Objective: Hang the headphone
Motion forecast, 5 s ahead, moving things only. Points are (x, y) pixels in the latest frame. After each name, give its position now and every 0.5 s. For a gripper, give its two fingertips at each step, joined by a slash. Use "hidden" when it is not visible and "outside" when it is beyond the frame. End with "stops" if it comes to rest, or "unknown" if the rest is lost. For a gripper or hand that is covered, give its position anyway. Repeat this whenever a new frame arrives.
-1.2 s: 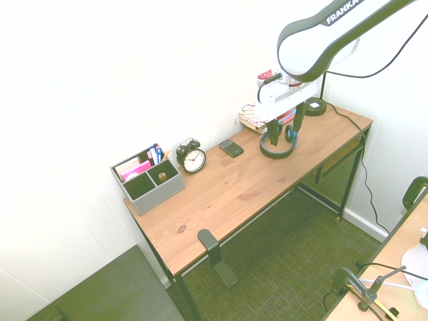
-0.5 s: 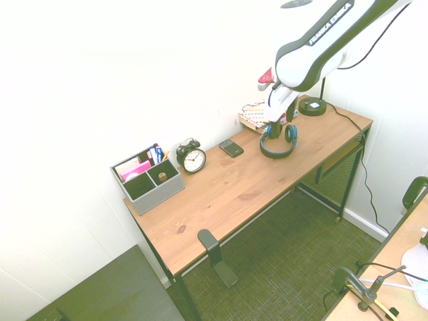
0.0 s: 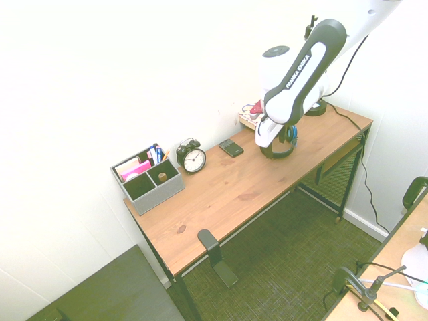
black and blue headphones: (279, 140) (279, 140) (279, 140) (281, 139) (283, 138) (288, 131) (276, 193) (261, 262) (254, 278) (247, 282) (242, 285)
robot gripper: (270, 159)/(282, 142) (268, 159)/(278, 146) (266, 160)/(274, 150) (267, 156)/(273, 150) (269, 152)/(272, 149) (267, 147)/(271, 145) (246, 205)/(250, 203) (226, 269)/(229, 266) (223, 281)/(226, 277) (217, 282)/(223, 276) (213, 274)/(225, 261)

